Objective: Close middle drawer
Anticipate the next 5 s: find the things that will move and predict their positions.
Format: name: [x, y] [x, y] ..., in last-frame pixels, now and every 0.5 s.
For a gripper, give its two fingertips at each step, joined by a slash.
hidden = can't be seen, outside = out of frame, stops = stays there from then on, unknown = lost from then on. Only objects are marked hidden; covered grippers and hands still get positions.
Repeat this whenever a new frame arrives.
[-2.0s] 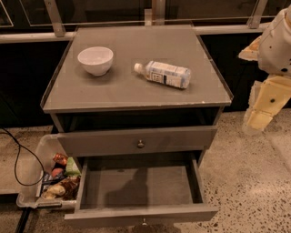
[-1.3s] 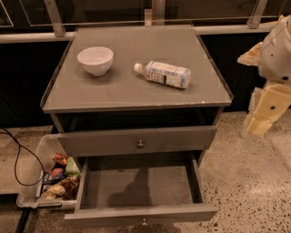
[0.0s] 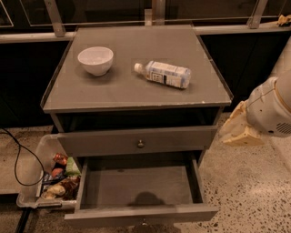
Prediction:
robot gripper: [220, 133]/[222, 141] [208, 152]/[210, 159] [189, 182]/[191, 187] [184, 188]/[185, 193] [184, 183]/[184, 187] [179, 189]/[179, 194] [175, 202]/[176, 206] [172, 210]/[173, 215] [169, 217]/[169, 221] [168, 220]/[168, 225] [168, 221]/[168, 225]

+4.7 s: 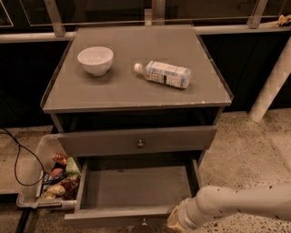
gray wooden drawer with knob: [140, 191] [140, 191] [139, 191] [139, 189] [139, 183] [139, 178] [139, 174] [139, 172] stops
robot gripper: [168, 221]/[168, 225] [168, 221]/[168, 225] [168, 219]/[168, 229] [168, 214]/[169, 228] [169, 206]/[170, 216] [170, 199]/[171, 204] [171, 183]/[172, 187] [173, 172]/[173, 175] [174, 176]/[174, 179] [172, 178]/[172, 181] [171, 180]/[171, 183]

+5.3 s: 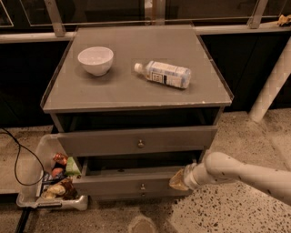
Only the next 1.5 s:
robot gripper: [170, 182]/[170, 185] [170, 182]/[170, 185] [170, 182]/[170, 185] [170, 179]/[168, 192]

